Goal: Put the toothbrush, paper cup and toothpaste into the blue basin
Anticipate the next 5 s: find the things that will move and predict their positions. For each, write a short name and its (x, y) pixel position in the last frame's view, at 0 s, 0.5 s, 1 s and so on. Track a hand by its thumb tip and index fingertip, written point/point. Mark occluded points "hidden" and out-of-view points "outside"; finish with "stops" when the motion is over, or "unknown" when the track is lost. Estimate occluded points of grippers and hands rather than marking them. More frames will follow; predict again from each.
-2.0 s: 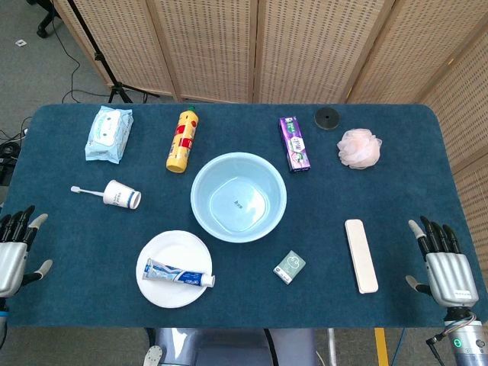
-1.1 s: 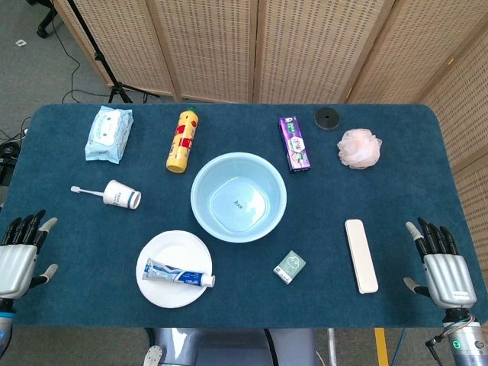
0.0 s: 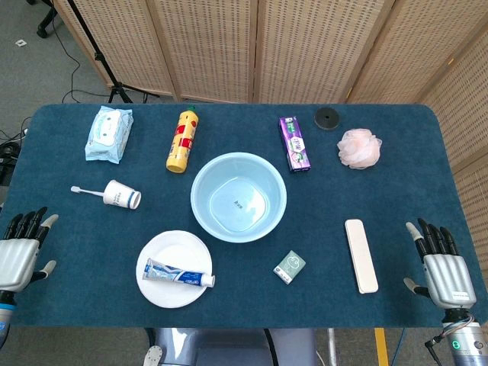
white toothbrush: (102, 194) (102, 194) (102, 194) (102, 194) (102, 194) (102, 194) (102, 194) (102, 194) (102, 196) (99, 197) (84, 193)
left robot hand: (54, 262)/(57, 216) (54, 246)/(62, 204) (46, 220)/(56, 183) (66, 212)/(74, 184) (74, 201)/(79, 180) (90, 201)/(95, 183) (93, 202)/(98, 187) (95, 199)/(99, 189) (96, 199)/(100, 192) (95, 200)/(98, 192) (81, 196)/(85, 188)

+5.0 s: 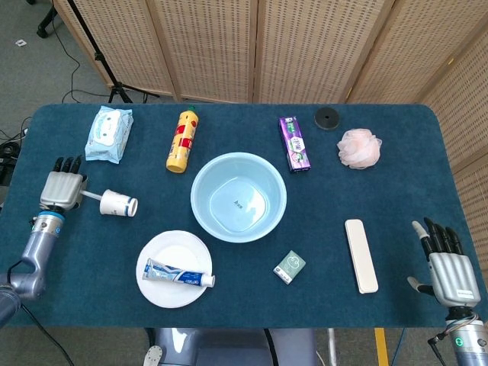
white toothbrush: (82, 192) (62, 189) (69, 172) (122, 162) (198, 174) (237, 196) (236, 207) stops
left robot hand: (80, 195)/(84, 188) (57, 192)/(60, 184) (64, 175)/(67, 166) (118, 164)/(123, 155) (195, 175)/(200, 166) (226, 192)/(240, 169) (191, 200)/(210, 160) (131, 221)/(148, 181) (103, 230)/(122, 195) (100, 219)/(114, 191) (104, 216)/(117, 189)
right robot hand: (409, 278)/(413, 222) (407, 278)/(411, 223) (406, 279)/(412, 223) (412, 277)/(420, 220) (422, 274)/(436, 217) (429, 272)/(446, 215) (427, 272)/(443, 216) (422, 274)/(435, 218) stops

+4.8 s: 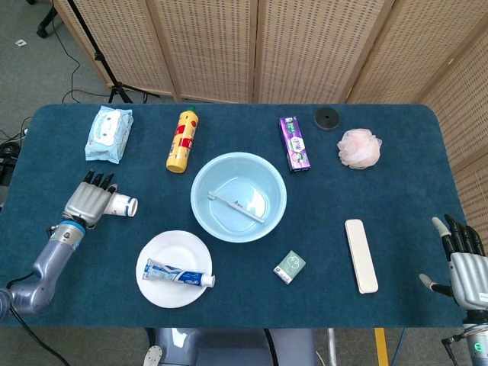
white paper cup: (118, 204) (118, 204) (115, 202) (117, 184) (159, 172) (210, 179) (236, 186) stops
left robot hand: (101, 216)/(114, 188) (107, 216)/(119, 190) (107, 214)/(117, 189) (108, 196)/(117, 172) (147, 184)/(158, 159) (198, 190)/(210, 165) (217, 199)/(232, 167) (190, 214)/(210, 172) (153, 243)/(172, 202) (148, 262)/(167, 222) (158, 274)/(178, 239)
right robot hand: (421, 274)/(434, 218) (421, 274)/(435, 217) (420, 274)/(434, 218) (419, 274)/(433, 218) (423, 274)/(439, 217) (431, 272)/(451, 215) (434, 272)/(456, 215) (427, 274)/(446, 216) (420, 276)/(433, 219) stops

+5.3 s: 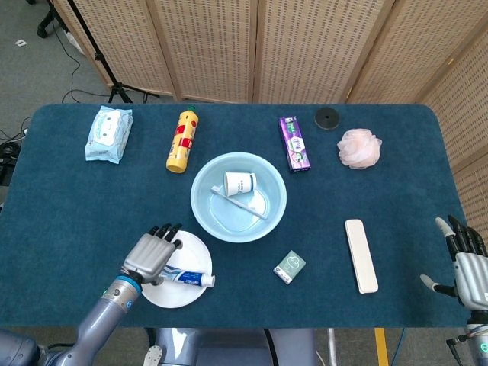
blue and white toothpaste tube: (178, 274) (178, 274) (178, 275) (177, 274) (179, 257) (182, 241) (191, 234) (195, 211) (217, 192) (233, 194) (238, 206)
left robot hand: (161, 280)/(181, 246) (166, 287)/(184, 257) (171, 284)/(185, 265) (172, 280)/(181, 266) (172, 264)/(181, 248) (175, 250)/(184, 231) (182, 243)/(192, 223) (187, 221)/(195, 201) (209, 202)/(216, 183) (212, 198)/(221, 168) (196, 198)/(205, 151)
right robot hand: (422, 275)/(437, 218) (424, 275)/(440, 218) (426, 274)/(443, 217) (426, 274)/(444, 217) (426, 274)/(444, 217) (426, 274)/(443, 217) (425, 275)/(443, 218) (427, 275)/(445, 218) (431, 274)/(450, 217) stops

